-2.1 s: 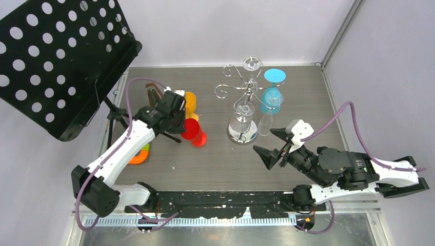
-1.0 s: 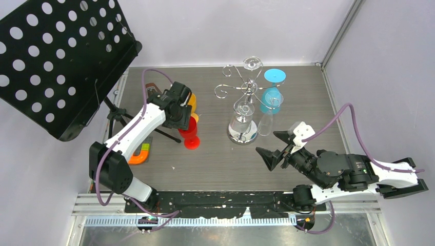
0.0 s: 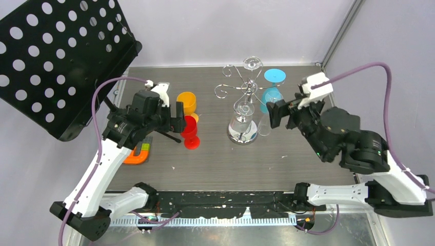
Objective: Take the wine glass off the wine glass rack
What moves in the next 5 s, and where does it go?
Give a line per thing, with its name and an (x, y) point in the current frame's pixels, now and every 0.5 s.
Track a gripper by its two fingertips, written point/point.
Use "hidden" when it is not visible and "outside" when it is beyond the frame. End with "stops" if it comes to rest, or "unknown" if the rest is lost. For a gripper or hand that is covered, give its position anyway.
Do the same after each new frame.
clear champagne flute: (269, 114) (269, 114) (269, 114) (269, 114) (268, 113) (269, 113) (271, 113) (275, 107) stops
robot's left gripper: (164, 121)/(185, 123) (165, 129)/(186, 132) (167, 135)/(187, 139) stops
robot's right gripper: (266, 103)/(293, 93) (271, 86)/(296, 82) (272, 88)/(290, 89) (268, 94)/(281, 95) (271, 94)/(282, 96) (275, 97)/(280, 98) (276, 96)/(279, 97) (276, 96)/(276, 96) (277, 96)/(277, 96) (281, 93)/(281, 93) (282, 97)/(282, 97)

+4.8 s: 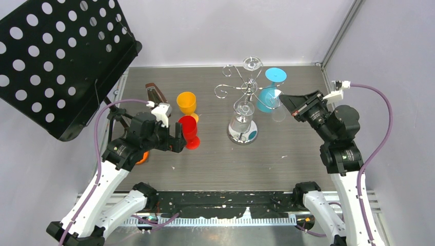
clear champagne flute: (275, 105) (273, 106) (270, 106) (268, 102) (275, 96) (288, 104) (287, 118) (277, 132) (258, 143) (239, 154) (222, 155)
robot's left gripper: (166, 137)/(186, 142) (165, 137)/(185, 141) (165, 137)/(185, 141) (164, 137)/(185, 141) (165, 138)/(185, 141) (165, 138)/(185, 141) (165, 138)/(185, 142) (167, 139)/(186, 143) (176, 143)/(192, 146) (188, 151)/(198, 151) (198, 160)/(204, 156)
robot's right gripper: (282, 96)/(282, 96) (281, 99)/(281, 99) (277, 98)/(277, 98) (277, 92)/(277, 92) (286, 86)/(286, 86) (298, 95)/(298, 95) (296, 112)/(296, 112) (275, 129)/(275, 129) (256, 146)/(256, 146) (240, 157)/(240, 157) (226, 169)/(226, 169)

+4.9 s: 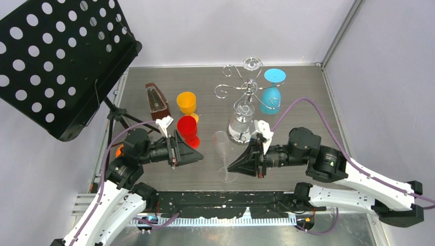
clear champagne flute: (223, 156) (214, 150) (206, 146) (209, 143) (208, 146) (205, 160) (203, 171) (201, 174) (199, 178) stops
robot's left gripper: (197, 159)/(203, 155) (206, 165)/(209, 161) (211, 166)/(213, 163) (216, 167)/(216, 167) (214, 172)/(214, 172) (206, 184)/(207, 184) (199, 198)/(199, 198) (196, 199)/(196, 199) (193, 200)/(193, 200) stops
robot's right gripper: (228, 168)/(228, 168) (216, 177)/(216, 177) (208, 177)/(208, 177) (206, 175)/(206, 175) (213, 182)/(214, 167) (218, 166)/(222, 149) (226, 167)/(226, 149) (224, 176)/(221, 157) (220, 174)/(218, 156) (217, 176)/(213, 161) (210, 172)/(209, 169)

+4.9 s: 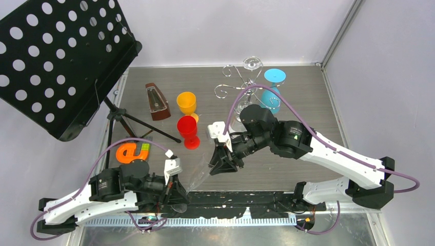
clear champagne flute: (197, 179) (197, 179) (212, 171) (240, 155) (271, 132) (293, 114) (300, 95) (301, 89) stops
robot's left gripper: (191, 200)/(191, 201) (191, 192)/(192, 205) (189, 174)/(196, 193) (185, 159)/(200, 174) (177, 148)/(195, 155) (171, 143)/(190, 147) (170, 141)/(188, 144) (171, 144)/(188, 145) stops
robot's right gripper: (210, 173)/(209, 167) (209, 172)/(209, 172) (221, 172)/(221, 172) (244, 157)/(244, 157) (278, 131)/(278, 131) (294, 115)/(295, 115) (305, 85)/(305, 85) (301, 77)/(302, 77) (300, 80)/(302, 80) (297, 76)/(307, 78) (301, 62)/(313, 65)

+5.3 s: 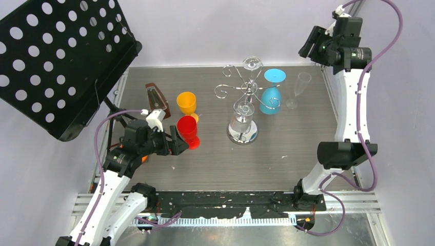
robot's right gripper: (300, 52)/(313, 57) (280, 66)/(292, 70) (274, 73)/(284, 77) (274, 73)/(281, 75) (275, 73)/(280, 75) (274, 73)/(281, 75) stops

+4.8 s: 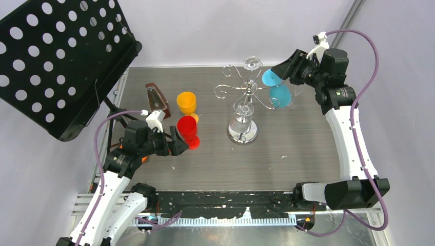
blue wine glass: (277, 88) (280, 87) (279, 82) (279, 82) (277, 82) (281, 84) (282, 86) (278, 88) (270, 88) (270, 85) (278, 79)
robot's right gripper: (272, 69)/(280, 71) (272, 74)/(276, 75) (274, 75)/(274, 76) (275, 74)/(275, 74) (277, 71)/(277, 71) (284, 72)/(284, 73) (286, 74)/(286, 75) (282, 77)/(282, 77) (272, 76)/(272, 77) (270, 73)/(270, 73) (276, 67)/(276, 67)

